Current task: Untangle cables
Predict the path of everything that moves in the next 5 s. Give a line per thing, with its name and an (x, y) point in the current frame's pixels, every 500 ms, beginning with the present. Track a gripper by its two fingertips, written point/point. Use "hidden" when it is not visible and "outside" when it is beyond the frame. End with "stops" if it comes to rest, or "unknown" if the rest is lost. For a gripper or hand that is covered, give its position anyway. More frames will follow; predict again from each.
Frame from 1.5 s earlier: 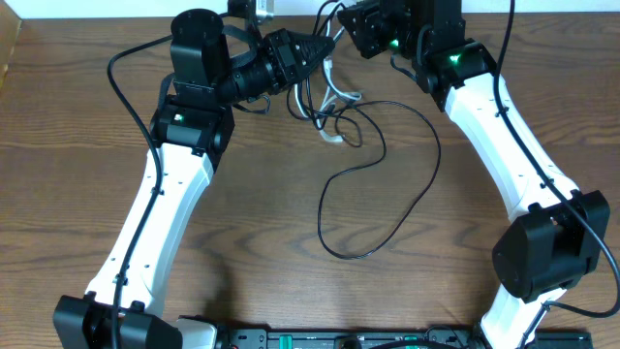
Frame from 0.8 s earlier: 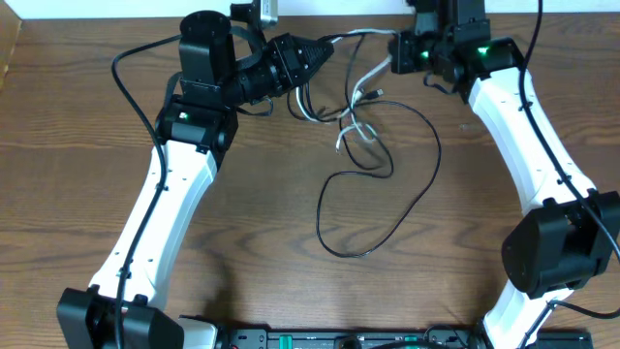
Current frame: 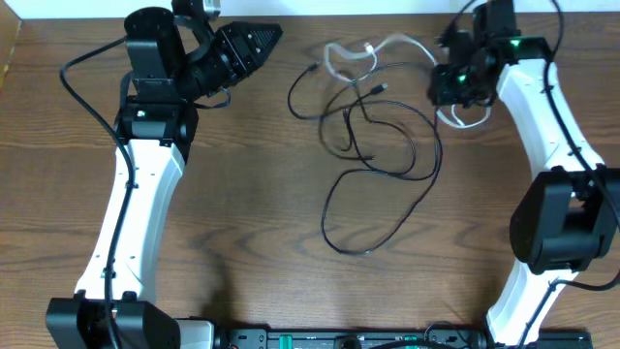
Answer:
white cable: (407, 74) (395, 88) (383, 101) (374, 105) (381, 66) (392, 55) (401, 53) (407, 57) (413, 69) (405, 52) (432, 47)
short black cable: (358, 111) (342, 117) (325, 123) (312, 127) stops
robot's left gripper: (274, 34)/(279, 30) (271, 41)/(277, 38) (270, 47)/(276, 43) (270, 47)/(276, 44) (270, 47)/(276, 44) (270, 47)/(276, 44) (270, 48)/(276, 44) (269, 50)/(275, 47) (267, 52)/(274, 48) stops
robot's right gripper: (428, 94)/(428, 94) (364, 127)/(391, 116) (376, 75)/(405, 66) (355, 89)/(361, 87) (360, 7)/(360, 7) outside outside outside outside outside outside

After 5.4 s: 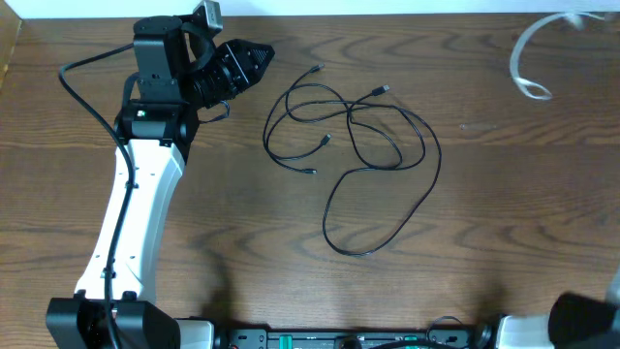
white cable: (544, 47) (591, 50) (577, 42) (581, 43) hidden hidden hidden hidden hidden hidden (582, 44)
long black cable: (368, 160) (368, 160) (368, 160) (368, 160) (368, 160) (368, 160) (368, 160) (368, 160) (367, 159) (362, 153) (357, 149)
short black cable: (310, 126) (310, 126) (310, 126) (310, 126) (310, 126) (310, 126) (310, 126) (310, 126) (308, 124) (310, 116) (312, 111)
robot's left gripper: (265, 54)/(271, 50) (261, 53)/(267, 49) (257, 54)/(263, 50) (256, 58)/(263, 53) (280, 88)/(291, 84) (354, 127)/(378, 126) (365, 128)/(388, 122) (368, 128)/(390, 116) (378, 121)/(379, 121) (348, 73)/(349, 72) (347, 77)/(348, 76)
robot's right gripper: outside outside (616, 11)/outside (613, 3)/outside (516, 21)/(550, 40) (470, 53)/(512, 64) (470, 57)/(512, 69) (469, 60)/(510, 71) (456, 65)/(498, 74) (407, 88)/(444, 82) (366, 98)/(396, 89)

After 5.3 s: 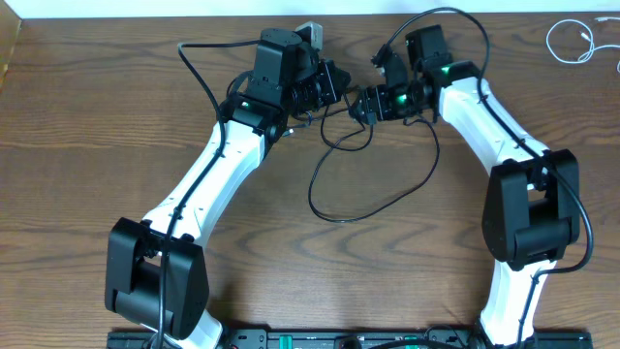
white cable: (582, 44) (582, 44) (582, 44) (582, 44) (582, 44) (589, 59) (595, 69) stops
long black cable: (357, 149) (342, 132) (309, 112) (253, 126) (232, 153) (240, 155) (244, 155) (245, 156) (260, 157) (284, 157) (279, 157)
short black cable: (312, 111) (325, 104) (412, 77) (547, 93) (543, 77) hidden hidden (612, 133) stops
robot's left gripper: (347, 77)/(348, 76) (288, 49)/(289, 48) (146, 44)/(147, 43) (108, 55)/(110, 53) (140, 59)/(141, 57) (197, 53)/(198, 52) (205, 53)/(207, 52) (207, 53)/(208, 52) (300, 75)/(302, 75) (328, 101)/(370, 98) (171, 70)/(210, 46)
robot's right gripper: (351, 111)/(374, 108) (378, 103)/(378, 103) (464, 31)/(464, 31) outside outside outside outside outside (517, 22)/(559, 40) (498, 29)/(542, 44) (353, 72)/(390, 60)

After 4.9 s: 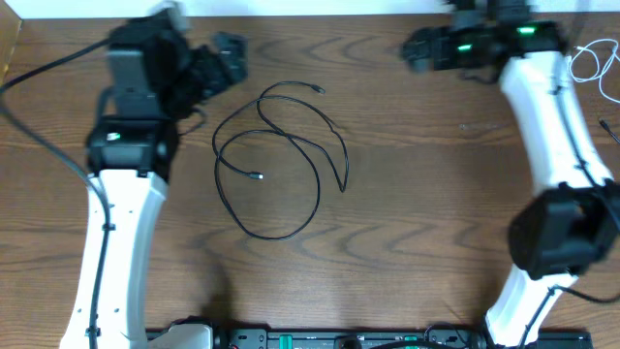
long black cable: (279, 157) (279, 157) (279, 157) (279, 157) (279, 157) (287, 155) (332, 138) (425, 136) (527, 161) (595, 180) (597, 188)
robot's left gripper: (199, 62)/(240, 42) (157, 80)/(194, 53) (157, 80)/(194, 53) (157, 81)/(194, 54) (158, 83)/(195, 56) stops
robot's right gripper: (396, 54)/(437, 49) (282, 125)/(308, 99) (275, 135)/(297, 103) (273, 133)/(295, 101) (276, 140)/(299, 111) (311, 141)/(311, 141) (364, 109)/(364, 109) (491, 35)/(491, 35) outside outside outside

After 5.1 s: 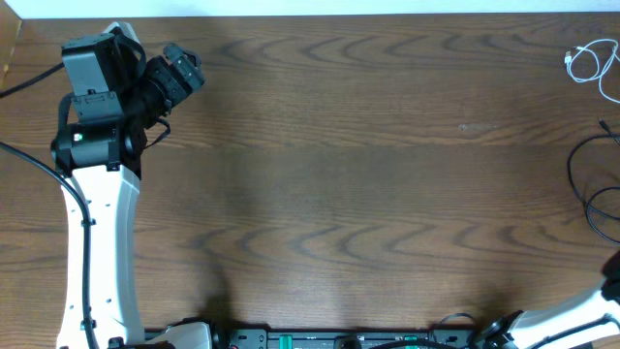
robot's left gripper: (159, 85)/(196, 58) (162, 97)/(199, 69) (162, 97)/(199, 69) (162, 97)/(199, 69) (162, 98)/(200, 69) (163, 97)/(200, 69) (163, 98)/(200, 69) (163, 98)/(200, 69) (163, 98)/(200, 69) (145, 114)/(188, 90) (157, 165)/(208, 160)
robot's right gripper: outside (495, 56)/(548, 57) (500, 77)/(570, 79) (505, 85)/(577, 88) (504, 70)/(574, 74) (499, 154)/(560, 161) (481, 189)/(536, 194) (476, 192)/(530, 196) stops

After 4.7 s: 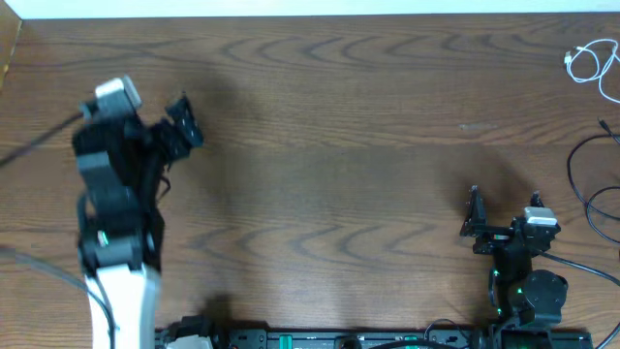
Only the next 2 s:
robot's left gripper: (137, 119)/(186, 103) (166, 185)/(217, 182) (168, 200)/(219, 197) stops

